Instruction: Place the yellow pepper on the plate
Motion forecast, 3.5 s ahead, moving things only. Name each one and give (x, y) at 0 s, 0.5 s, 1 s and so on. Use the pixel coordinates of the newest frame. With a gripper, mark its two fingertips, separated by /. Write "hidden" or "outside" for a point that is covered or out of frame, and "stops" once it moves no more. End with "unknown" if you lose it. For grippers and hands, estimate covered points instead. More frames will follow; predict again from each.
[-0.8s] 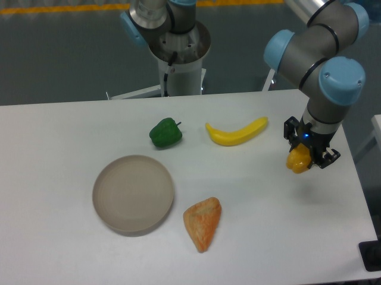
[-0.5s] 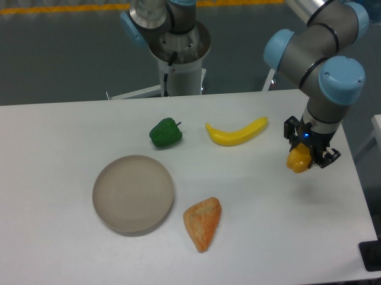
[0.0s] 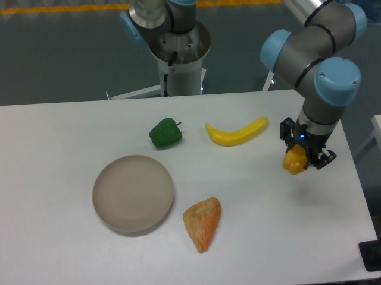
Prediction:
yellow pepper: (297, 158) (253, 160) (173, 166) (135, 176) (120, 179) (118, 193) (117, 198) (117, 198)
gripper: (299, 161)/(294, 156) (253, 164)/(248, 159) (171, 169)/(166, 164) (134, 182)/(129, 176) (123, 185)/(116, 175) (128, 202)/(109, 178) (200, 199)/(173, 178) (285, 188)/(257, 165)

